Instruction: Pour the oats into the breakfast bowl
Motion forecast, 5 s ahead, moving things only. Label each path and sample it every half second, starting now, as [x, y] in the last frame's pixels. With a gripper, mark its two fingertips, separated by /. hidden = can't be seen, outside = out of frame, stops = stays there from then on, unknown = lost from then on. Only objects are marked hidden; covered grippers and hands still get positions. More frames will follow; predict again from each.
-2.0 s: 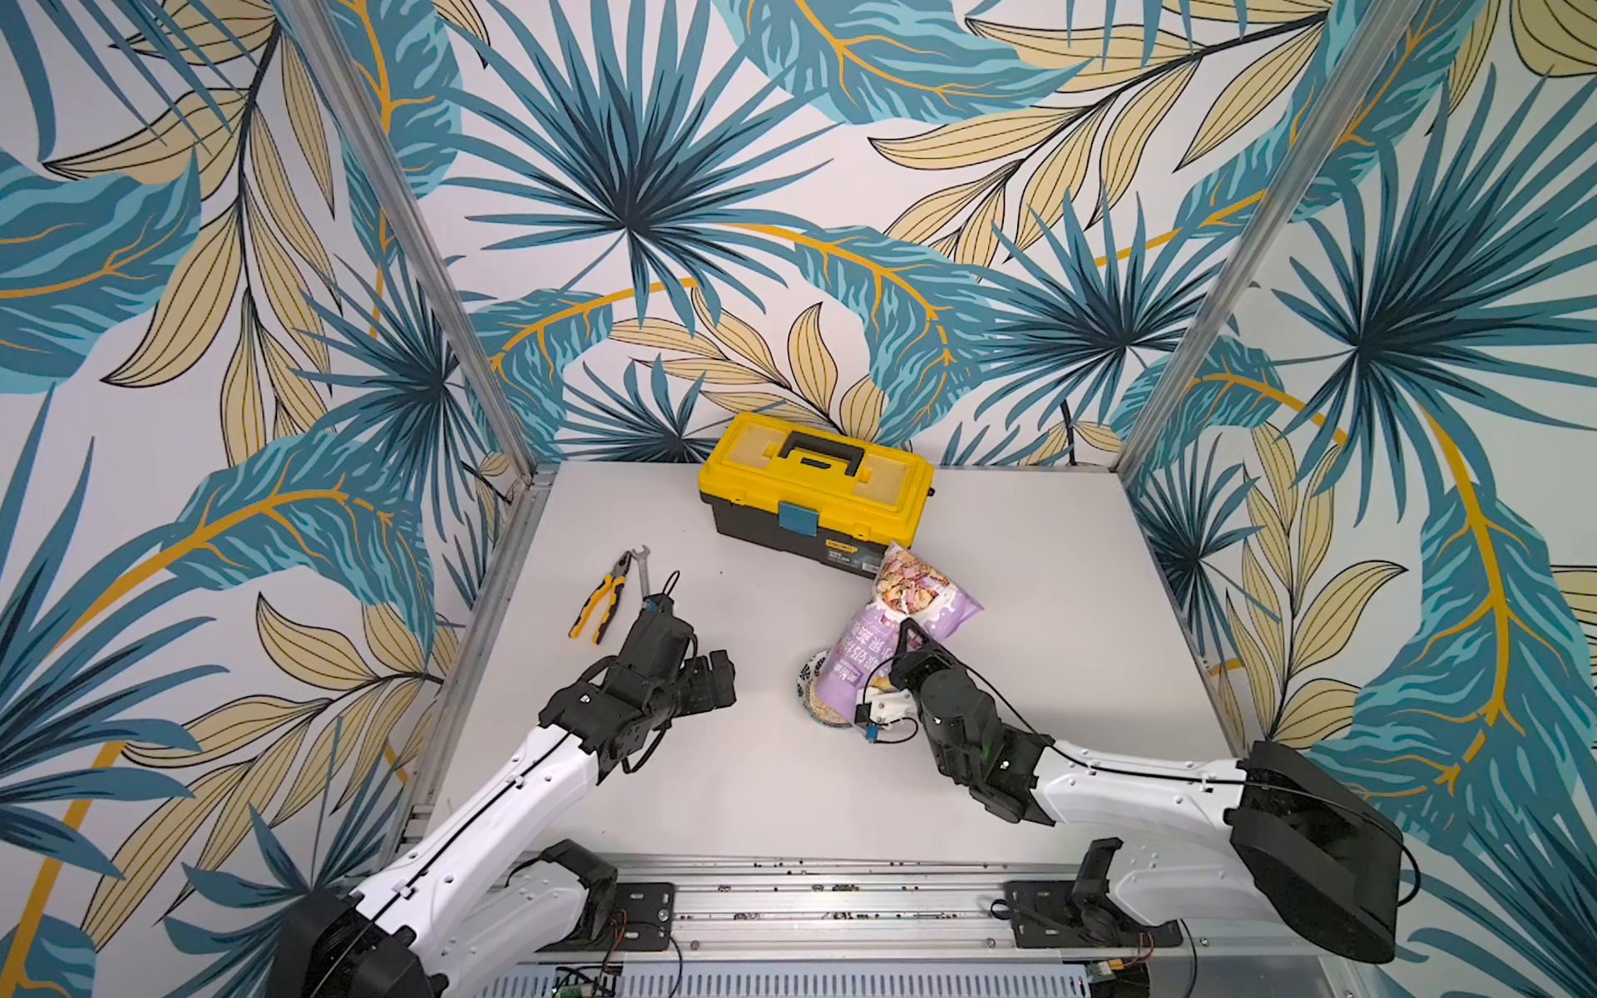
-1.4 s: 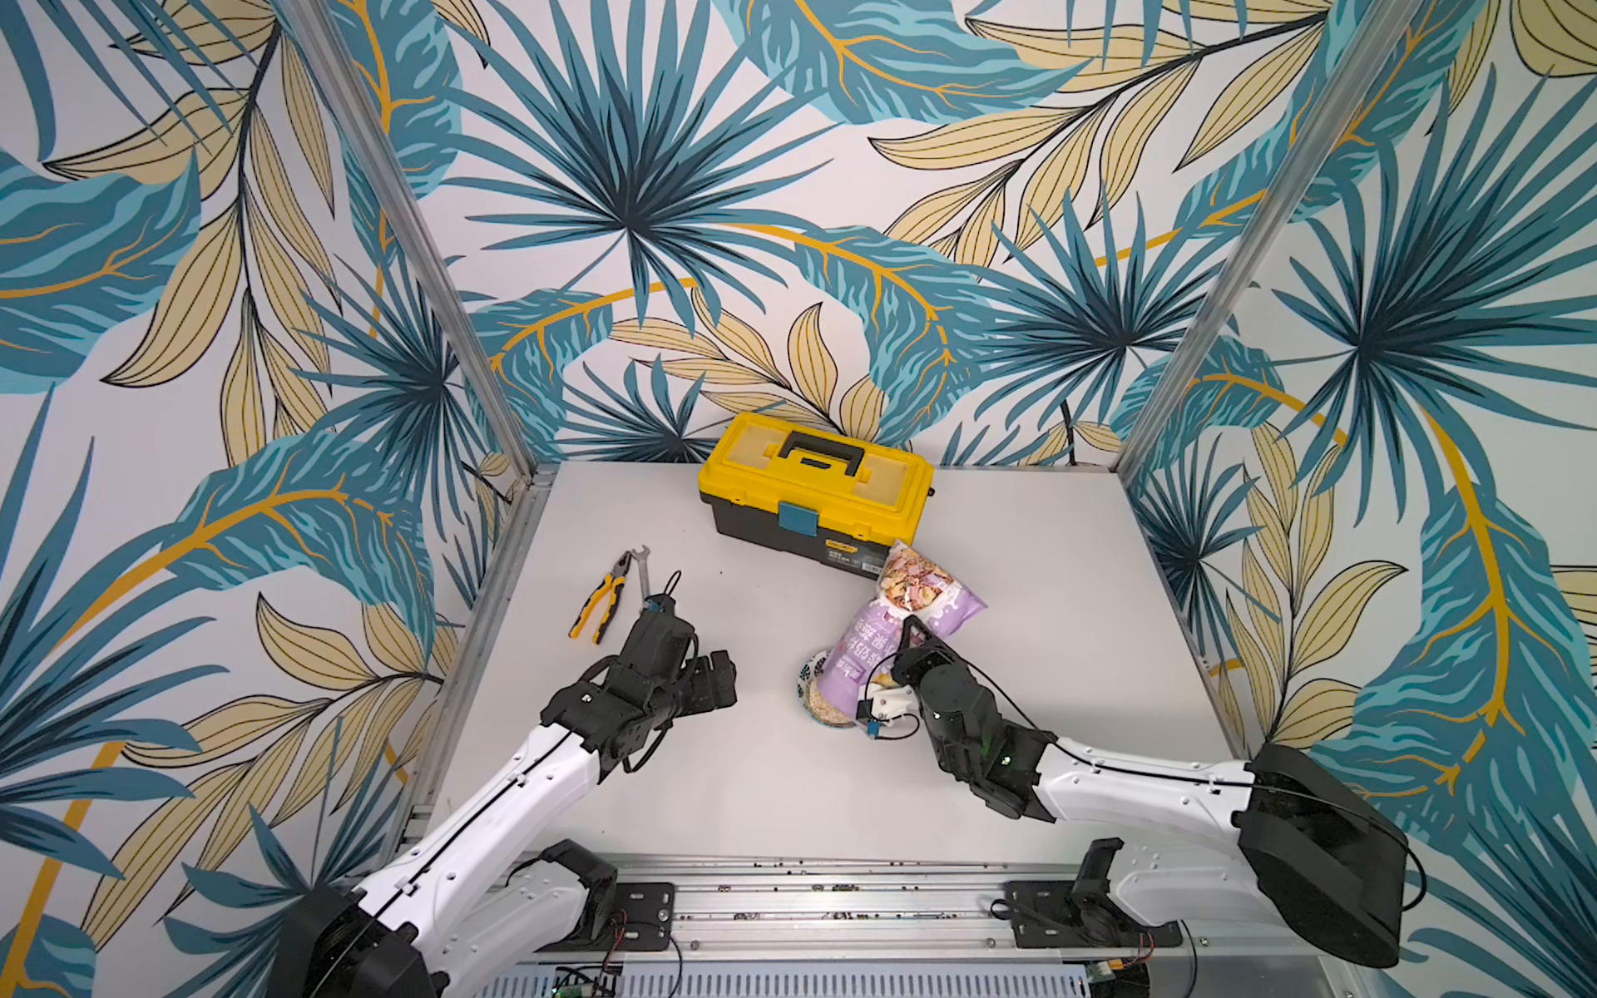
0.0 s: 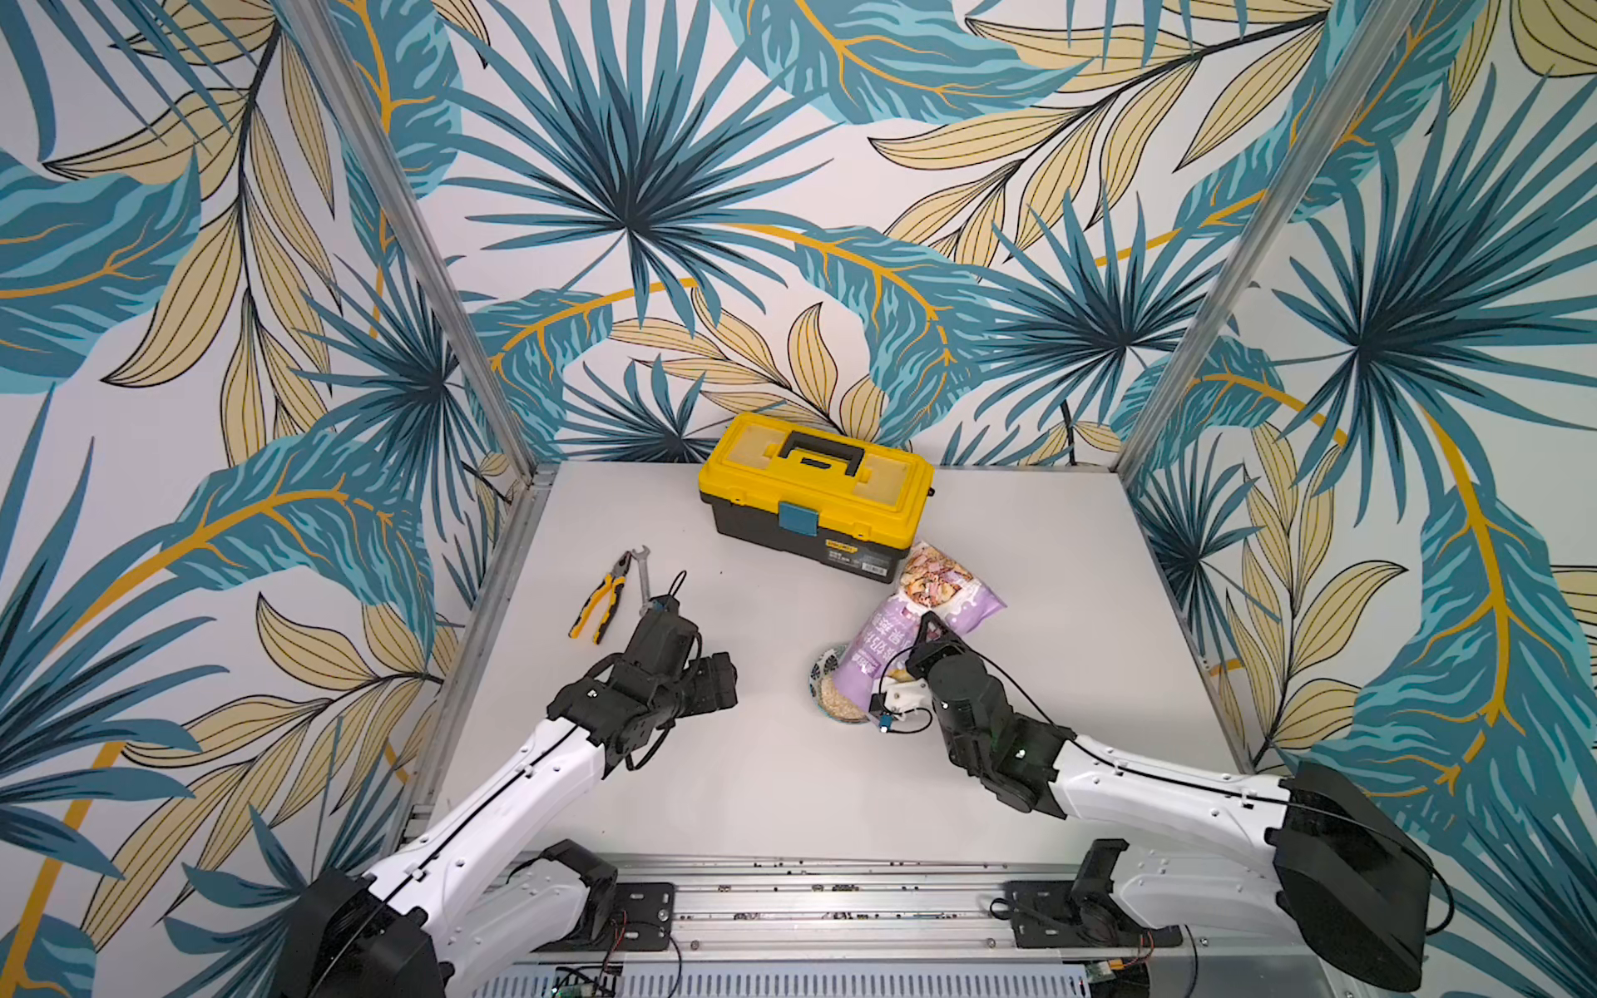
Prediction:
robot's left gripper: [677, 684]/[734, 673] [677, 684]/[734, 674] [677, 684]/[734, 674] [678, 683]/[733, 675] [707, 683]/[753, 675] [718, 683]/[762, 674] stops

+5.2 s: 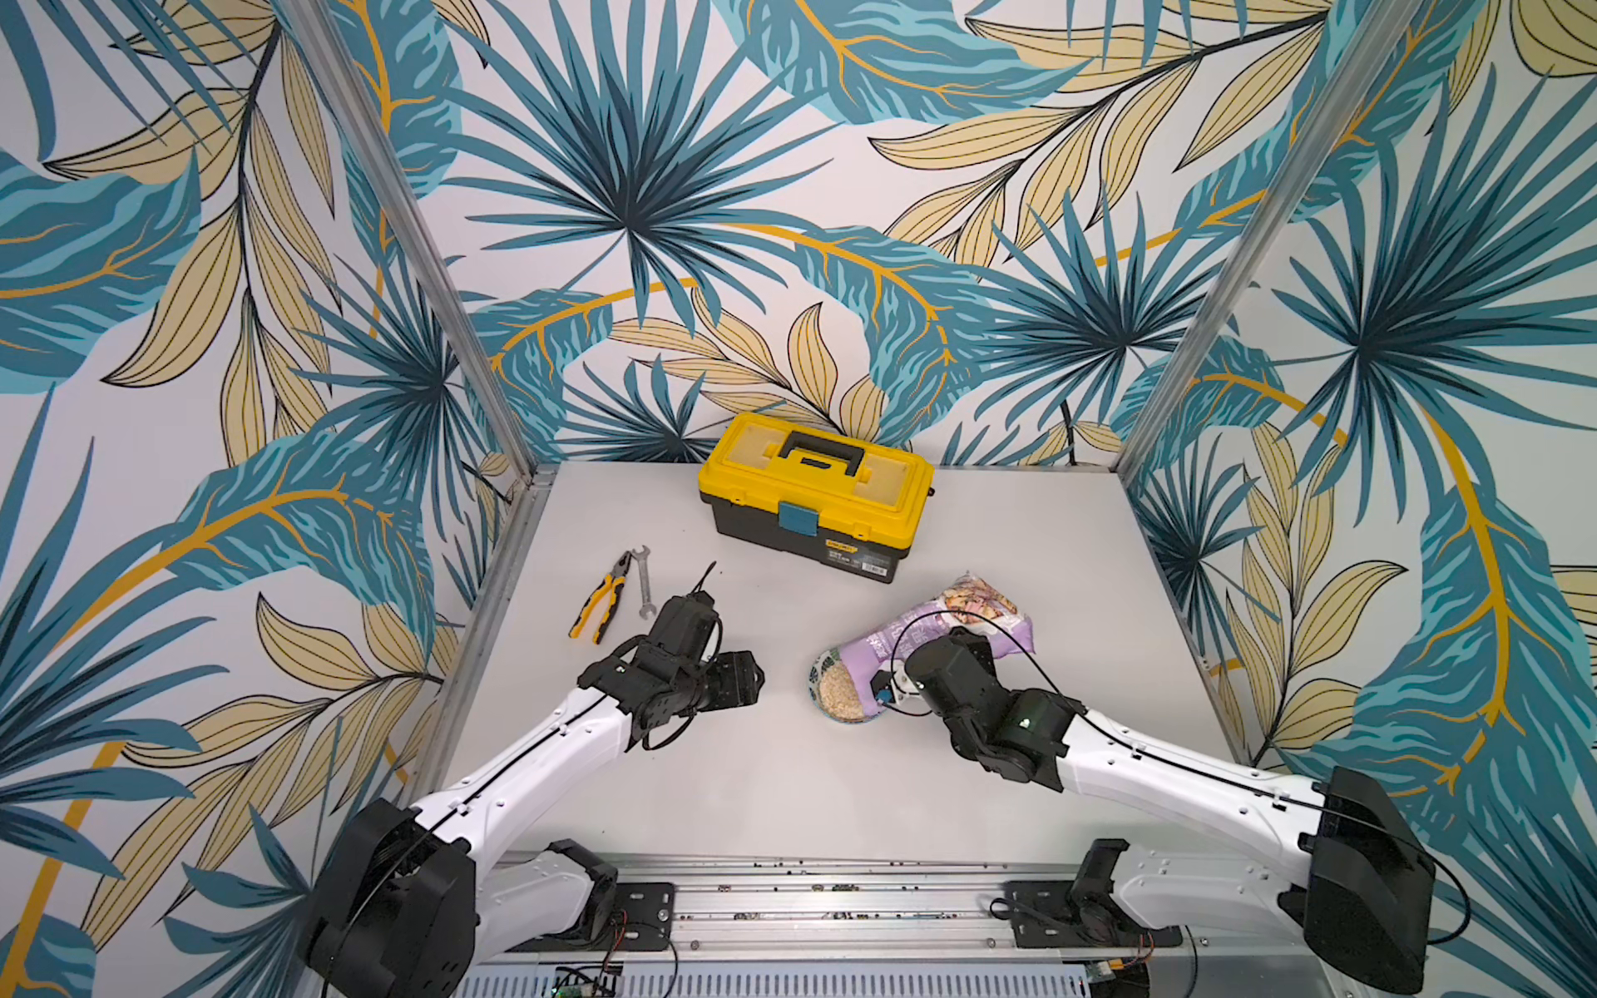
purple oats bag: [938, 641] [951, 656] [953, 639] [968, 606] [931, 636] [902, 650] [888, 656] [888, 656] [894, 658] stops
green leaf-patterned bowl: [851, 684] [851, 684] [851, 684] [851, 684] [851, 684] [825, 702] [814, 711] stops
robot's left gripper: [720, 685]/[763, 678] [716, 682]/[760, 676] [714, 671]/[759, 664] [707, 666]/[752, 659] [698, 662]/[744, 655] [694, 660]/[741, 654] [712, 628]/[762, 631] [758, 565]/[804, 591] [804, 558]/[832, 614] [860, 572]/[866, 629] [891, 581]/[892, 617]
robot's right gripper: [962, 644]/[958, 629] [975, 667]/[978, 650] [981, 662]/[990, 647] [980, 631]/[994, 624] [945, 661]/[956, 654] [914, 671]/[923, 662] [893, 666]/[915, 638] [899, 636]/[927, 599] [915, 630]/[917, 628] [926, 636]/[928, 633] [930, 634]/[931, 631]

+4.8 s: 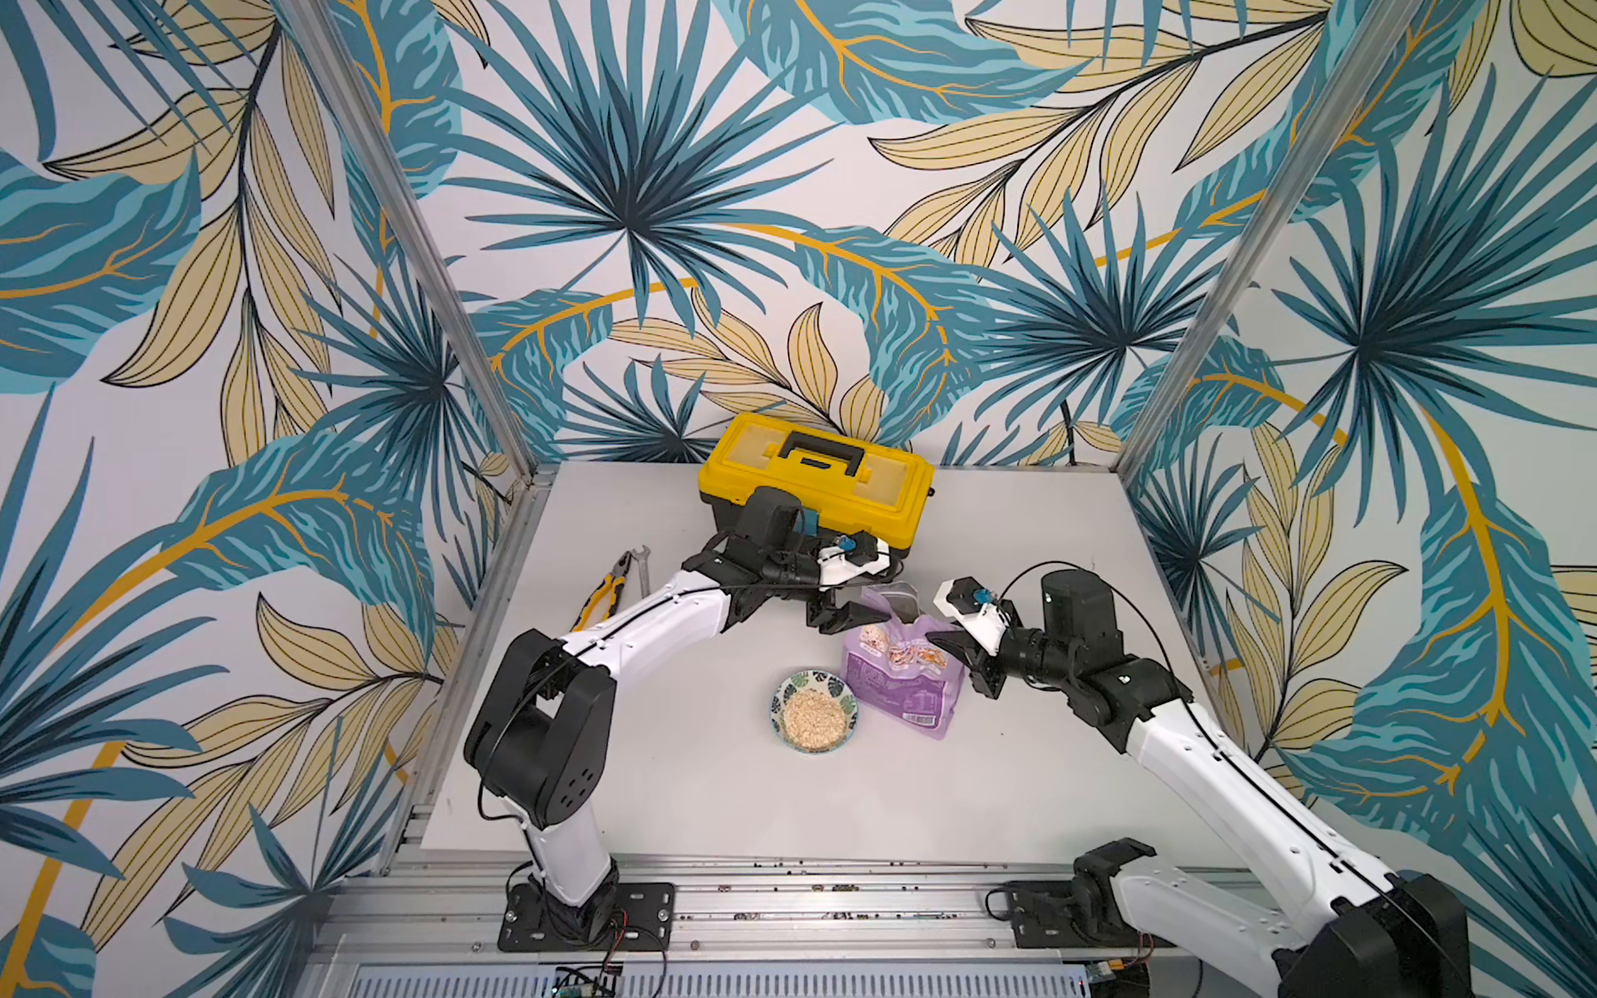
robot's left gripper: [888, 571]/[890, 618] [892, 598]/[892, 602] [886, 598]/[887, 599] [882, 597]/[883, 599] [884, 598]/[885, 600] [888, 597]/[888, 598] [888, 597]/[888, 598] [900, 574]/[907, 606] [914, 605]/[914, 606] stops
robot's right gripper: [927, 636]/[929, 633] [934, 631]/[935, 628] [949, 621]/[951, 619] [950, 623]/[966, 602] [933, 616]/[957, 565] [916, 617]/[927, 578] [927, 607]/[928, 603] [926, 611]/[927, 608] [925, 612]/[927, 607] [938, 615]/[942, 602] [951, 609]/[951, 608]

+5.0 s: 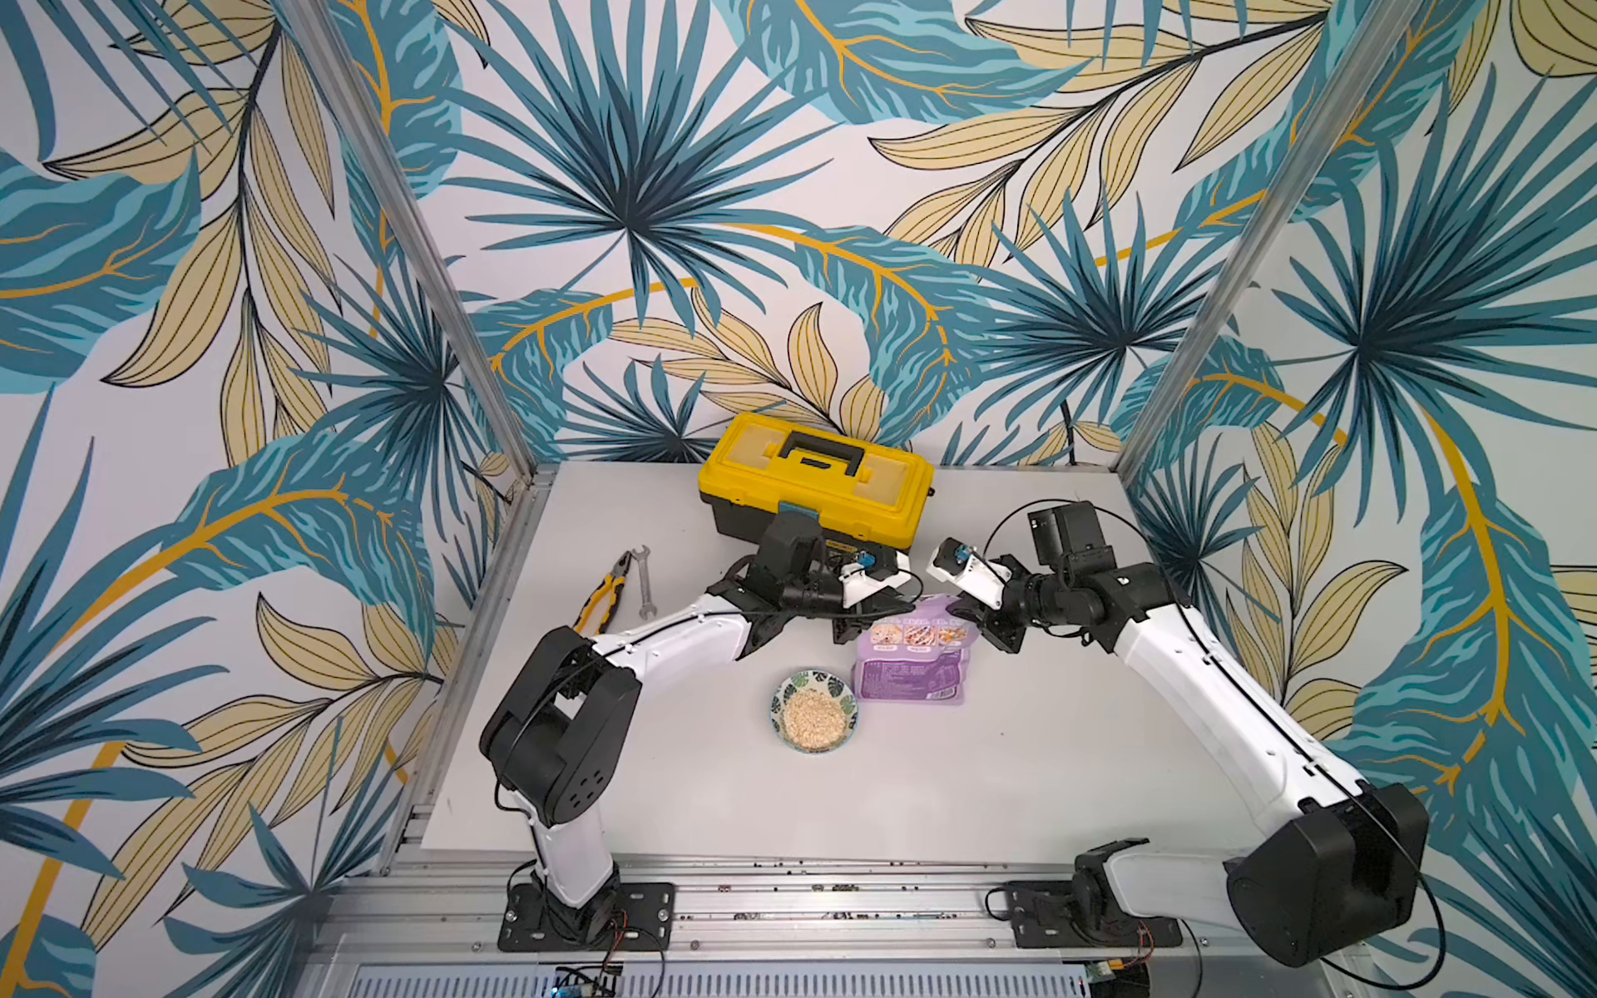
robot's right gripper: [950, 610]/[952, 606] [958, 613]/[961, 605] [971, 616]/[972, 614] [968, 621]/[975, 606] [924, 617]/[935, 583] [931, 617]/[935, 602] [928, 614]/[930, 606] [913, 610]/[915, 602] [908, 607]/[908, 605] [919, 608]/[921, 604] [941, 610]/[941, 608]

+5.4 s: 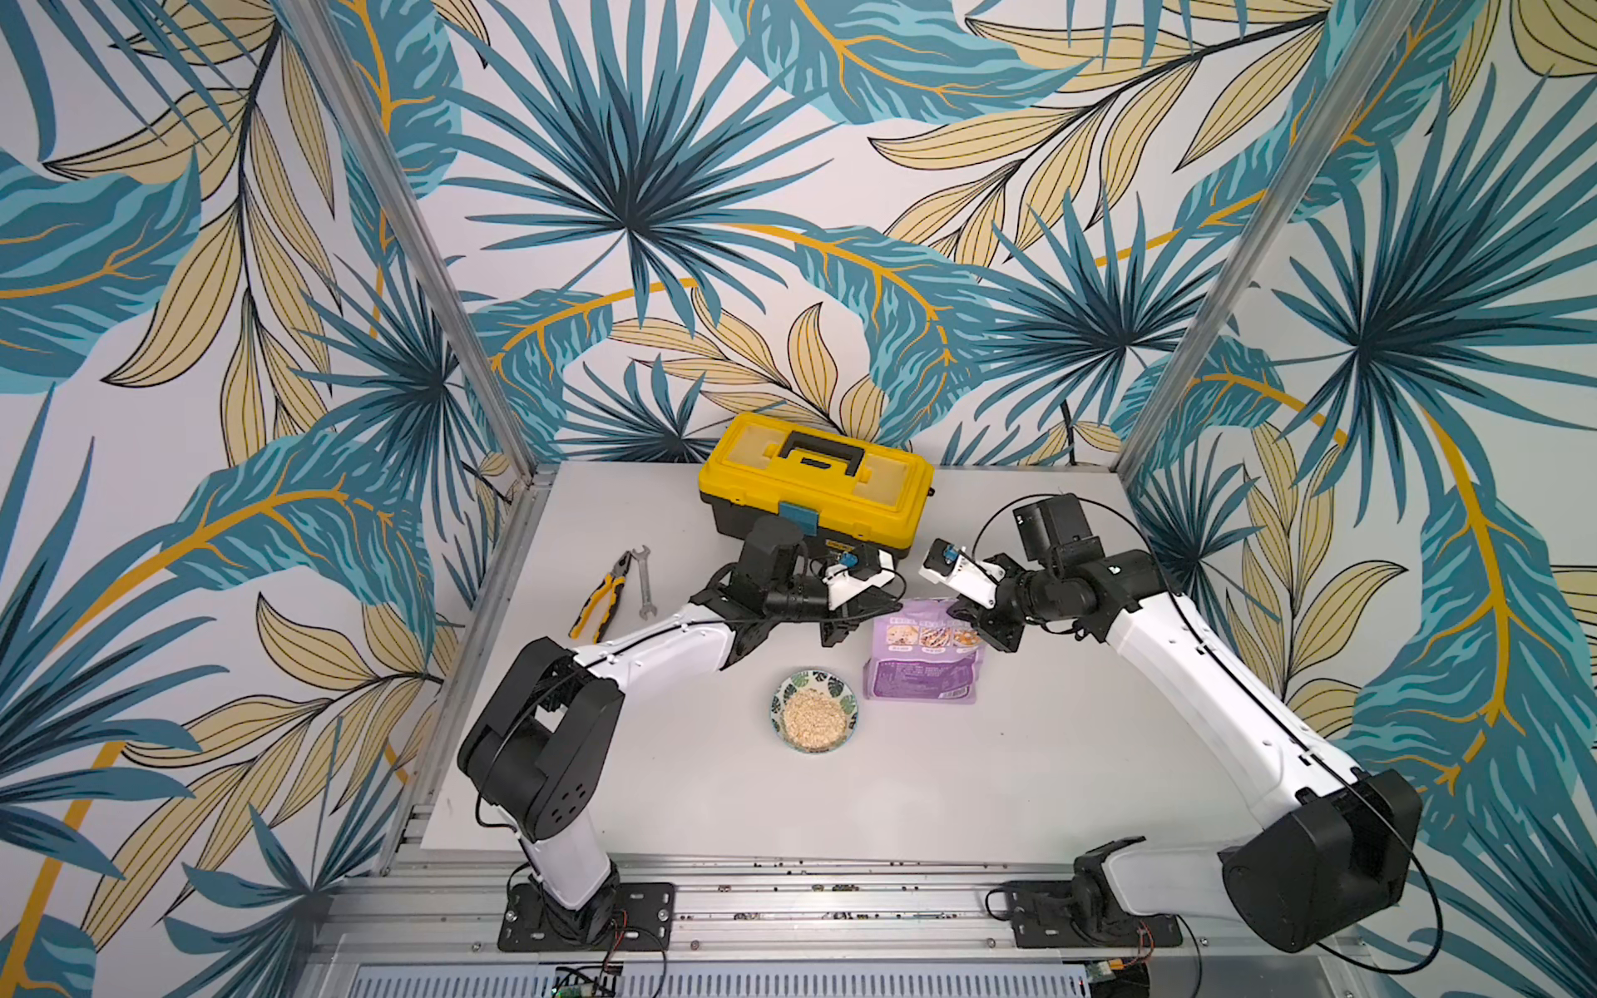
robot's left gripper: [900, 604]/[900, 605] [915, 596]/[917, 614] [924, 605]/[924, 606] [924, 605]/[924, 606] [923, 604]/[923, 606] [921, 603]/[921, 605] [901, 597]/[901, 598] [902, 597]/[902, 598] [903, 594]/[903, 596] [900, 575]/[908, 607] [787, 534]/[832, 587]
robot's right gripper: [952, 612]/[953, 610] [952, 613]/[953, 611] [955, 615]/[960, 602] [965, 613]/[968, 607] [975, 608]/[975, 607] [987, 606]/[989, 604] [989, 609]/[992, 603] [946, 593]/[958, 563] [916, 596]/[916, 594] [936, 586]/[960, 536] [1043, 509]/[1121, 478]

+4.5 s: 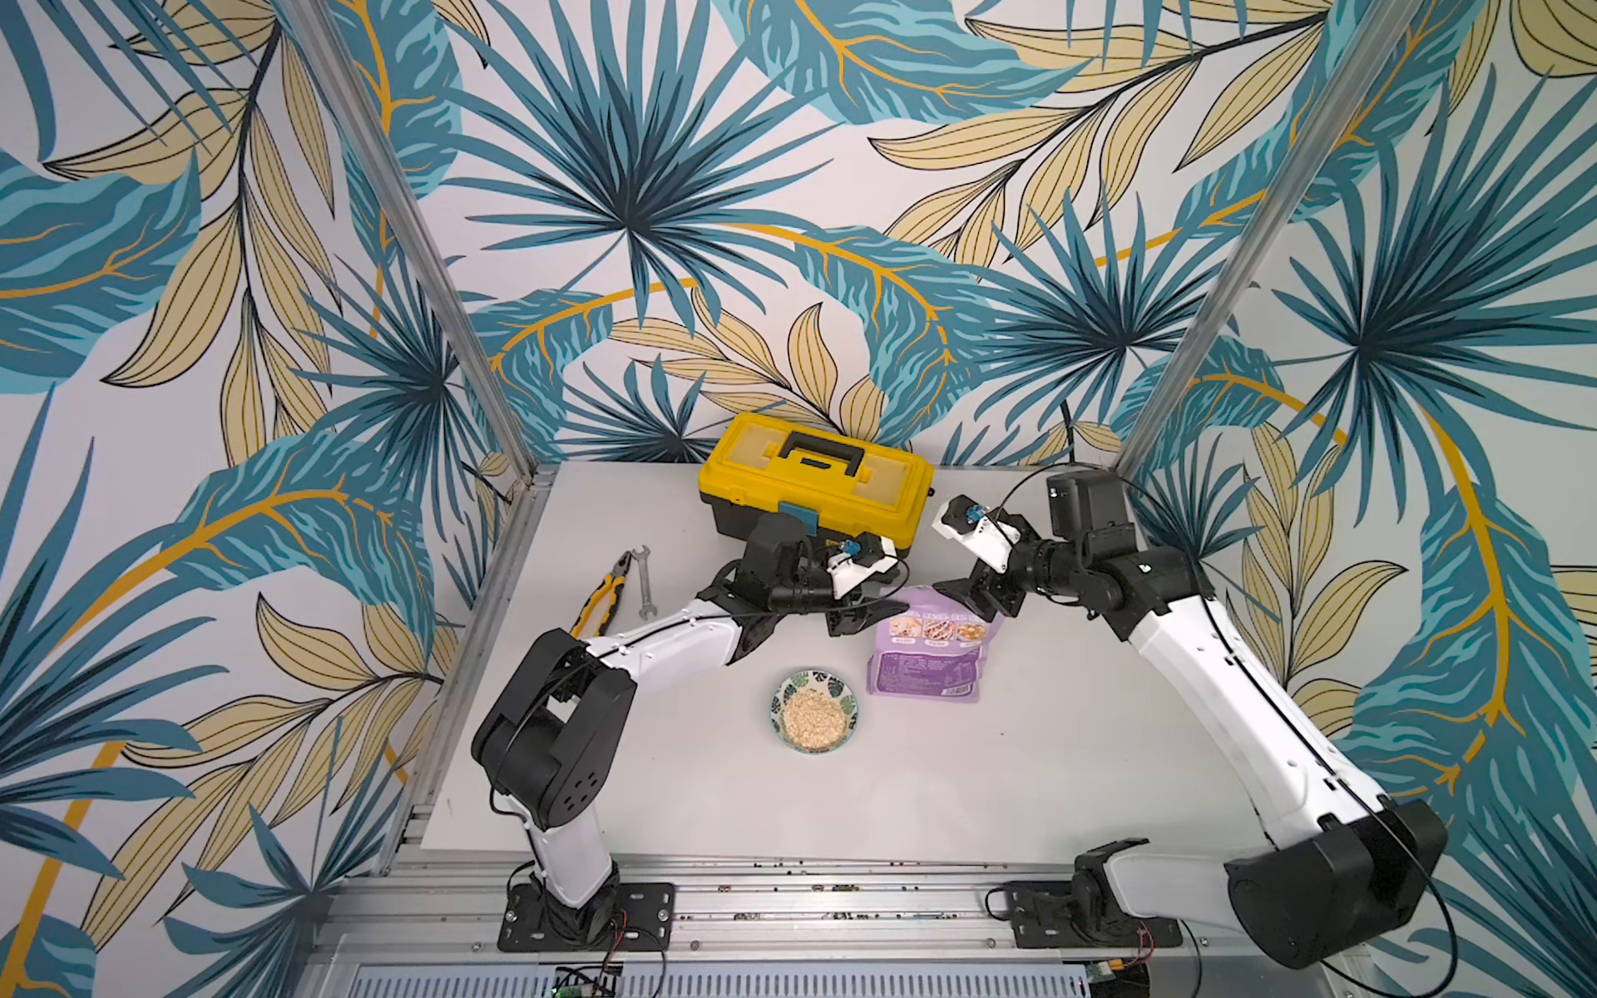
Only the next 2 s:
robot's left gripper: [900, 575]/[908, 607] [787, 534]/[832, 587] [610, 596]/[684, 598] [572, 642]/[641, 640] [604, 614]/[667, 620]
robot's right gripper: [936, 586]/[960, 536] [1043, 509]/[1121, 478] [1071, 601]/[1147, 611] [1042, 623]/[1110, 631] [1036, 604]/[1102, 609]

